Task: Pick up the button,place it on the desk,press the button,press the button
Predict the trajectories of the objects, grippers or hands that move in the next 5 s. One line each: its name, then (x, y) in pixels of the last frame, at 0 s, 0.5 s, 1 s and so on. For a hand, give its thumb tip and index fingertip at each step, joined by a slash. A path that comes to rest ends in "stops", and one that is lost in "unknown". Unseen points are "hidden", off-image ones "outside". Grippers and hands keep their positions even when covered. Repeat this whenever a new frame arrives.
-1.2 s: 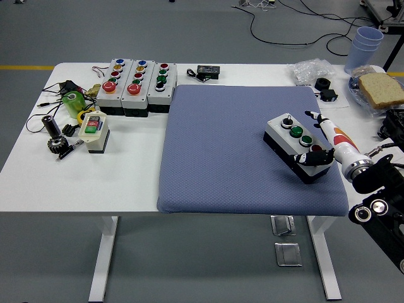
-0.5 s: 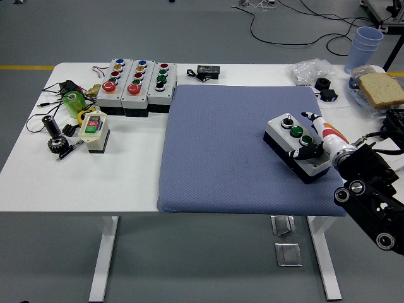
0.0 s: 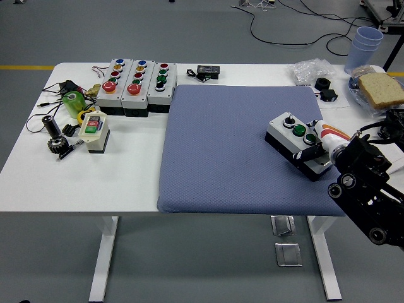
grey four-control button box: (300, 146) (306, 138) (273, 128) (248, 156) (251, 168) stops
white and black robot hand: (294, 158)/(307, 124) (301, 151)/(315, 117) (275, 148)/(274, 106) (254, 174)/(242, 134) (256, 186)/(247, 145) (259, 178)/(246, 130) (265, 158)/(265, 112) (275, 160)/(278, 135) (272, 174)/(277, 152) (269, 179)/(275, 156) (266, 178)/(271, 155)

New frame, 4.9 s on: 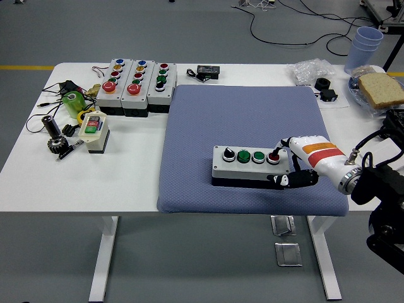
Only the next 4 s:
white and black robot hand: (268, 177)/(274, 155) (255, 178)/(260, 154) (255, 184)/(259, 158) (267, 128)/(275, 97) (323, 87)/(331, 68) (362, 85)/(359, 70) (388, 98)/(379, 78) (391, 102)/(381, 84) (400, 97)/(389, 77)

